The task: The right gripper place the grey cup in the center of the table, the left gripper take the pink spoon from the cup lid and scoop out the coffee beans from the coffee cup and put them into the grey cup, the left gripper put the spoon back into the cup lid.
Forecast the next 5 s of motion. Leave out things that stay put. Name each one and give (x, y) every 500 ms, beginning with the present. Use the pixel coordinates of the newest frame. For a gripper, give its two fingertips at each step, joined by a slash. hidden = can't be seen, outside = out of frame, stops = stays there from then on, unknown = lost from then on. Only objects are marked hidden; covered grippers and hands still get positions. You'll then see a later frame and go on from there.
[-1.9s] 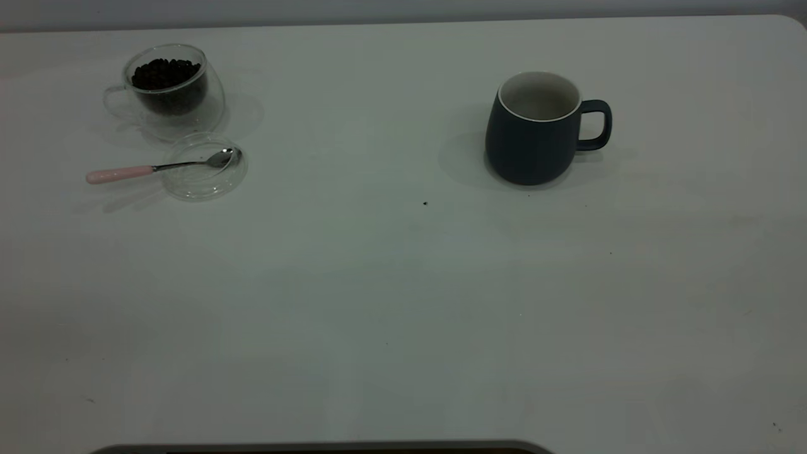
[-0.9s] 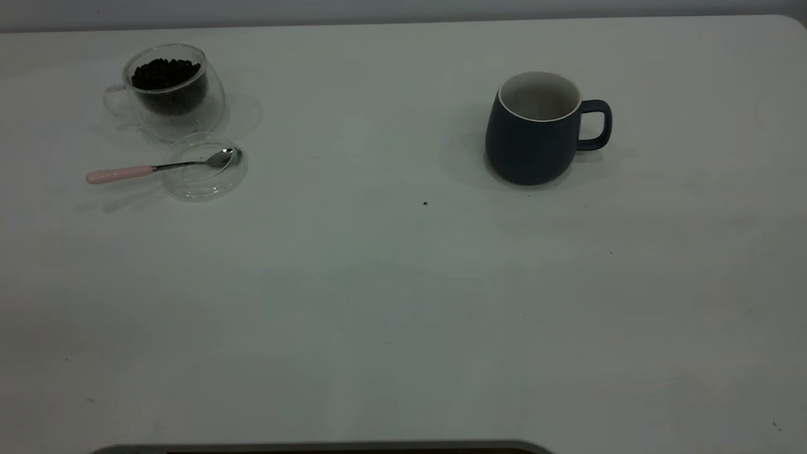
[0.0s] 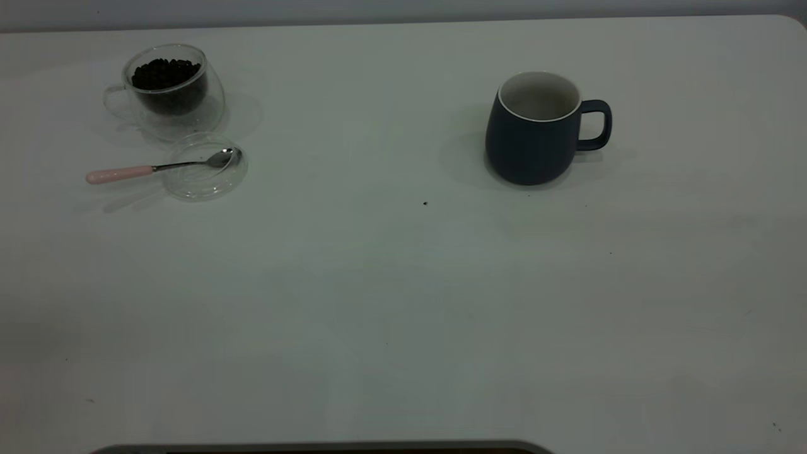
dark grey mug: (543, 129) (543, 129) (543, 129) (543, 129) (528, 127) (511, 126) (470, 128) (405, 134) stops
robot's right gripper: outside outside outside (682, 81)/(696, 33) (632, 116)/(634, 73) (580, 134)/(580, 93) (507, 144)/(510, 102) (435, 137)/(439, 94) (487, 37)/(519, 13) outside outside

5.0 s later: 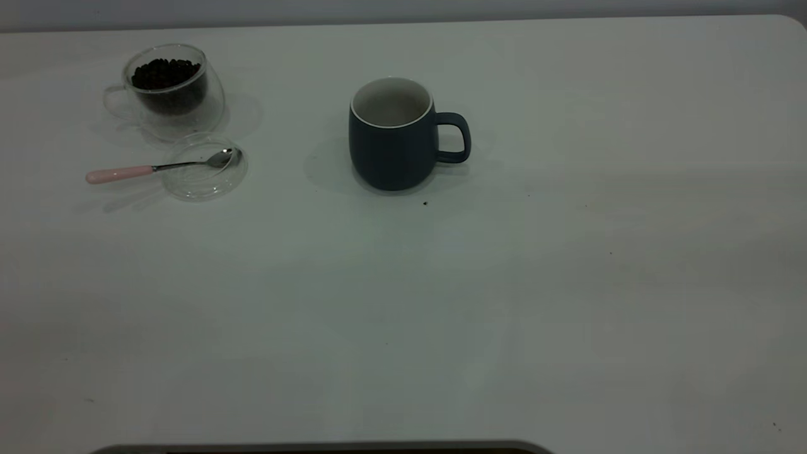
robot's left gripper: outside outside outside outside outside outside outside outside (11, 185)/(24, 147) (17, 173)/(29, 134) (55, 186)/(69, 148)

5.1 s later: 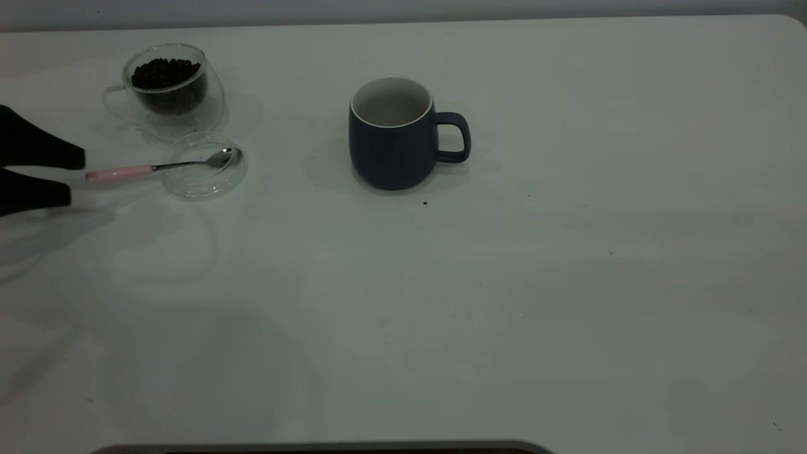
pink-handled spoon: (164, 166) (164, 166) (164, 166) (164, 166) (164, 166) (164, 166) (164, 166) (163, 156) (114, 127) (59, 106) (85, 5)
robot's left gripper: (66, 192)/(81, 155) (75, 199)/(92, 164) (78, 196)/(91, 166) (80, 198)/(96, 154) (78, 204)/(100, 166) (109, 187)/(132, 153) (125, 184)/(144, 153) (134, 162)/(138, 155) (80, 135)/(80, 126) (18, 107)/(19, 98) outside

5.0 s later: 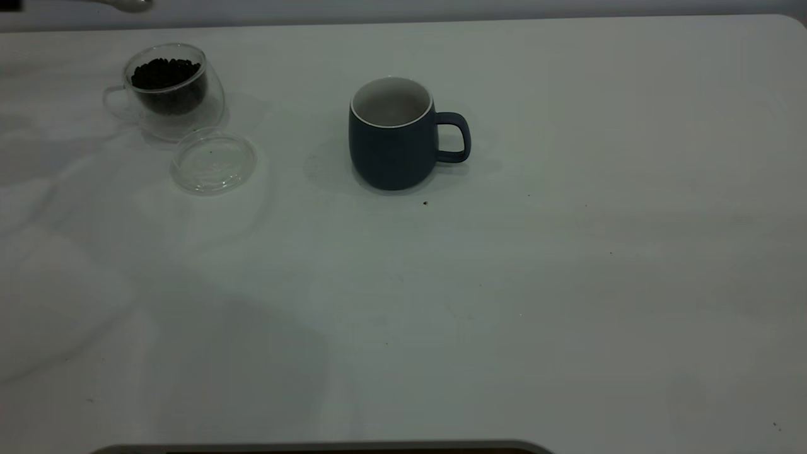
pink-handled spoon: (83, 1) (106, 45) (114, 62) (123, 80) (97, 77) (94, 64) (110, 53) (128, 43) (194, 42) (276, 52) (323, 62)
robot's left gripper: outside (71, 38)/(74, 32) (89, 72)/(93, 66) (96, 78)/(99, 71) (70, 74)/(72, 66) (62, 62)/(63, 53) (53, 58)/(54, 48) (70, 41)/(71, 31) (162, 42)/(163, 32) (246, 51)/(248, 42) (293, 60)/(296, 52)

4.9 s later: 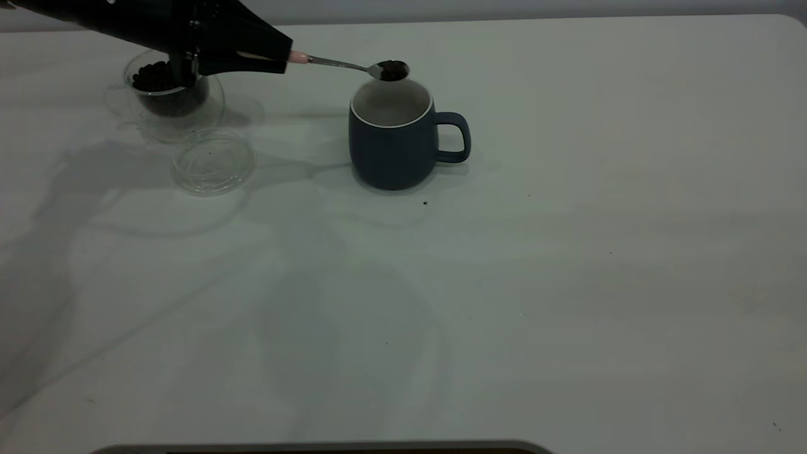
pink-handled spoon: (323, 62) (323, 63) (324, 65) hidden hidden hidden hidden (119, 139) (145, 157) (159, 160) (169, 164)
robot's left gripper: (288, 58)/(290, 50) (292, 62)/(295, 56) (292, 61)/(295, 59) (292, 36)/(295, 35) (281, 16)/(284, 17) outside (47, 59)/(48, 52) (75, 134)/(78, 127) (111, 159)/(113, 151) (129, 169)/(131, 161) (134, 169)/(136, 161)

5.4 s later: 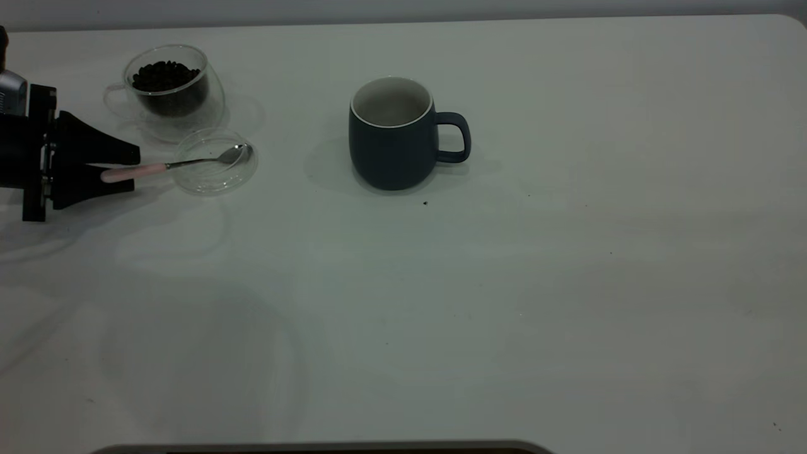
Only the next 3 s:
robot's left gripper: (132, 180)/(138, 152) (61, 148)/(66, 107) outside outside outside outside outside

